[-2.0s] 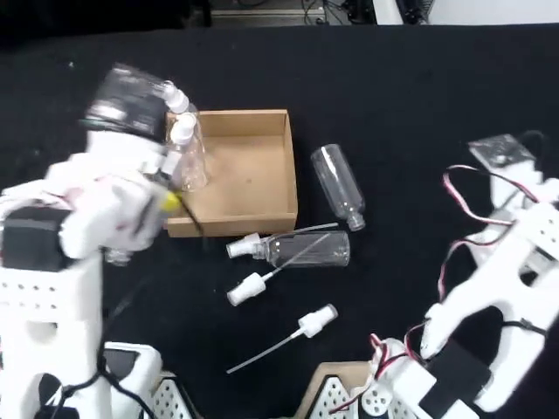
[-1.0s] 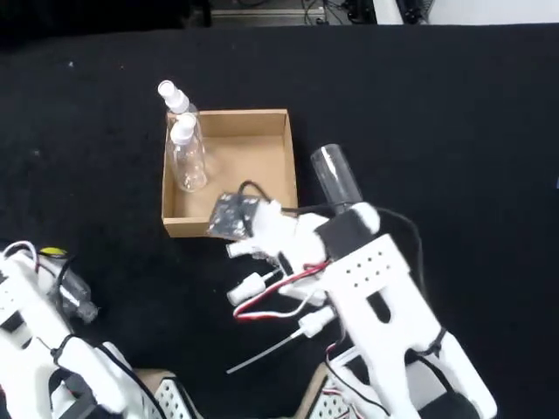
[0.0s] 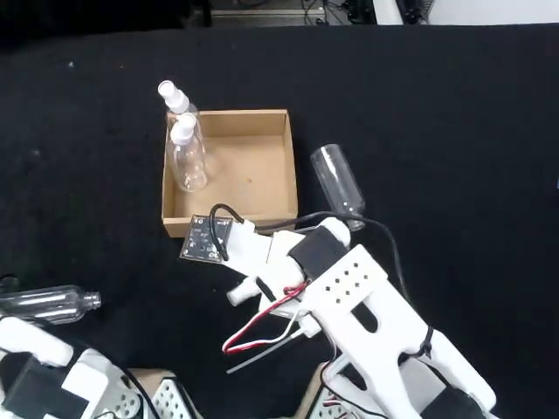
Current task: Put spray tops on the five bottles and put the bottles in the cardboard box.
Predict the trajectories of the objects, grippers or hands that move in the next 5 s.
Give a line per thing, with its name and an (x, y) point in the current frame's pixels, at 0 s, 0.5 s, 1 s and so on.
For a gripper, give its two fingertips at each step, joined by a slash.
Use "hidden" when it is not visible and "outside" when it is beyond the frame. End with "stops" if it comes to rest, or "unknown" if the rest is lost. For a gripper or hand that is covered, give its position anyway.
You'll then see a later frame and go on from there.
clear plastic bottle: (49, 305) (51, 297) (51, 297) (42, 296) (33, 295) (17, 317) (12, 332) (12, 326) (12, 319) (15, 316) (12, 324)
left gripper: outside (2, 321)/(17, 279) (24, 319)/(45, 286) (20, 305)/(47, 295) (15, 291)/(49, 304) (2, 296)/(41, 307) (0, 293)/(46, 300) (0, 298)/(46, 309) (0, 304)/(43, 318) (1, 300)/(42, 316) (1, 295)/(41, 307)
right gripper: (251, 287)/(266, 261) (251, 287)/(266, 261) (251, 288)/(266, 262) (251, 288)/(266, 262) (251, 288)/(266, 262) (251, 288)/(266, 262) (251, 288)/(266, 262) (251, 288)/(266, 262) (251, 288)/(266, 262) (251, 288)/(266, 262) (248, 297)/(254, 268)

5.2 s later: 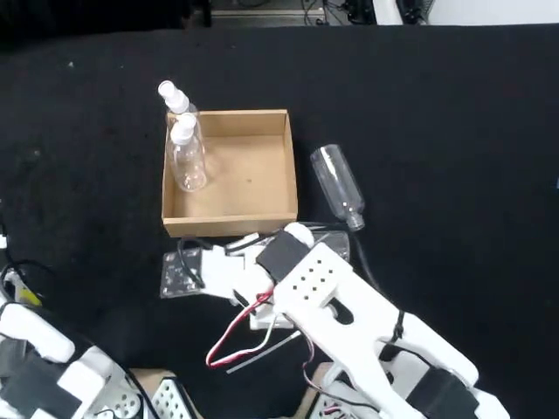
clear plastic bottle: (10, 328) hidden hidden hidden hidden hidden hidden (31, 206) (123, 187) (215, 168) (230, 171)
white spray top: hidden hidden hidden hidden (265, 276) (245, 269) (234, 206) (308, 110) (313, 68) (318, 26) (257, 26)
clear plastic bottle: (304, 249) (304, 249) (304, 249) (304, 248) (304, 248) (302, 244) (302, 258) (311, 271) stops
left gripper: (0, 293)/(41, 303) (0, 301)/(17, 310) (0, 304)/(12, 314) (0, 304)/(12, 314) (0, 304)/(12, 314) (0, 304)/(12, 314) outside (19, 184)/(61, 194) (111, 163)/(156, 175) (204, 143)/(251, 157) (219, 143)/(265, 162)
right gripper: (246, 302)/(248, 271) (248, 304)/(245, 272) (253, 302)/(243, 274) (257, 298)/(246, 275) (256, 296)/(245, 276) (234, 287)/(229, 264) (216, 218)/(231, 192) (282, 99)/(321, 93) (283, 55)/(330, 49) (284, 10)/(339, 5) (224, 14)/(276, 9)

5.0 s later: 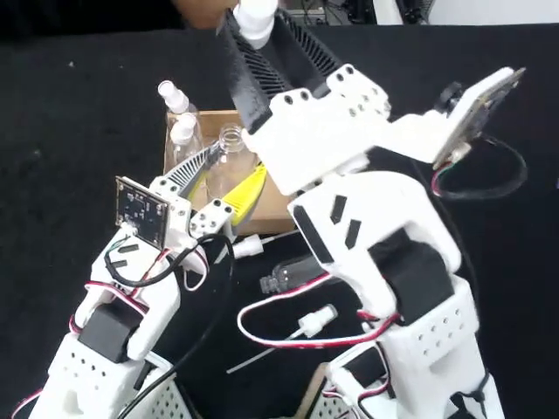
clear plastic bottle: (230, 171) (230, 171) (230, 171) (230, 171) (231, 171) (230, 171) (231, 172) (233, 174) (233, 175) (215, 168) (192, 160)
white spray top: (257, 26) (250, 35) (236, 63) (228, 77) (231, 99) (244, 105) (250, 118) (253, 135) (264, 152) (265, 125) (140, 114)
left gripper: (219, 143)/(265, 162) (218, 143)/(264, 163) (218, 143)/(264, 163) (218, 144)/(264, 163) (219, 144)/(265, 163) (219, 143)/(264, 163) (220, 145)/(265, 165) (222, 148)/(267, 167) (223, 149)/(267, 168) (205, 144)/(248, 154) (177, 138)/(223, 136)
right gripper: (224, 14)/(276, 9) (219, 27)/(269, 20) (204, 52)/(259, 45) (198, 68)/(245, 51) (200, 87)/(236, 70) (213, 95)/(248, 76) (218, 105)/(253, 85) (216, 116)/(253, 97) (216, 122)/(248, 103) (232, 96)/(267, 70) (241, 91)/(275, 73)

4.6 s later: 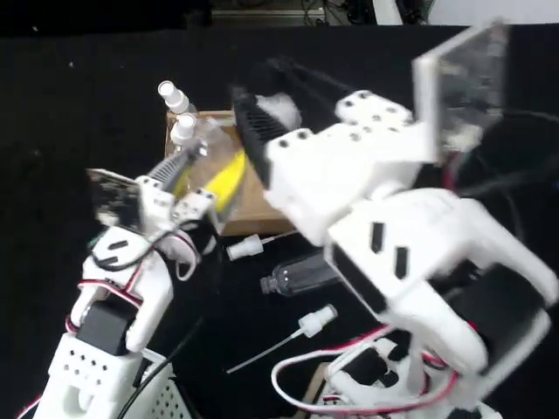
clear plastic bottle: (211, 166) (188, 159) (220, 172) (234, 179) stops
white spray top: (265, 117) (108, 113) (178, 77) (226, 64) (241, 65) (242, 65) (240, 65) (251, 66) (245, 67) (245, 90) (245, 122)
left gripper: (201, 142)/(244, 151) (171, 137)/(218, 132) (209, 148)/(253, 158) (226, 152)/(269, 170) stops
right gripper: (236, 89)/(273, 62) (242, 92)/(276, 76) (223, 99)/(255, 81) (203, 93)/(246, 70) (191, 72)/(241, 55) (211, 51)/(261, 39) (205, 47)/(253, 37) (224, 44)/(266, 38) (220, 45)/(260, 38) (223, 67)/(262, 59) (221, 100)/(261, 92)

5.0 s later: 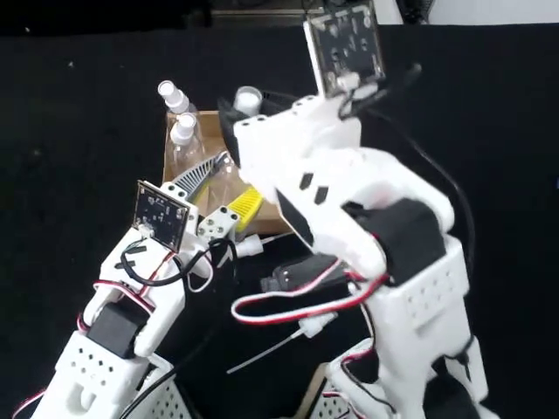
clear plastic bottle: (236, 180) (236, 180) (180, 173) (147, 169) hidden hidden hidden hidden hidden hidden hidden
white spray top: (245, 122) (251, 134) (182, 128) (141, 124) hidden hidden hidden hidden hidden hidden hidden
left gripper: (227, 153)/(270, 171) (227, 153)/(270, 171) (162, 148)/(211, 153) (106, 158)/(150, 154) (62, 187)/(88, 182) (18, 217)/(25, 210) (0, 230)/(0, 224) (0, 233)/(0, 227) (0, 236)/(0, 231) (0, 231)/(0, 226) (0, 227)/(0, 222)
right gripper: (221, 100)/(261, 92) (229, 105)/(266, 90) (287, 136)/(315, 126) (323, 160)/(346, 153) (328, 172)/(349, 166) (333, 184)/(353, 178) (335, 189)/(355, 183) stops

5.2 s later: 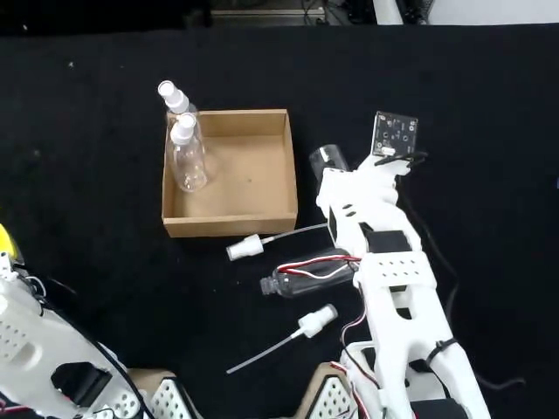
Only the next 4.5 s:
left gripper: (0, 227)/(0, 222) (0, 241)/(0, 237) (0, 233)/(0, 228) (0, 237)/(0, 233) (0, 245)/(0, 240) (0, 247)/(0, 243) (0, 239)/(0, 235) stops

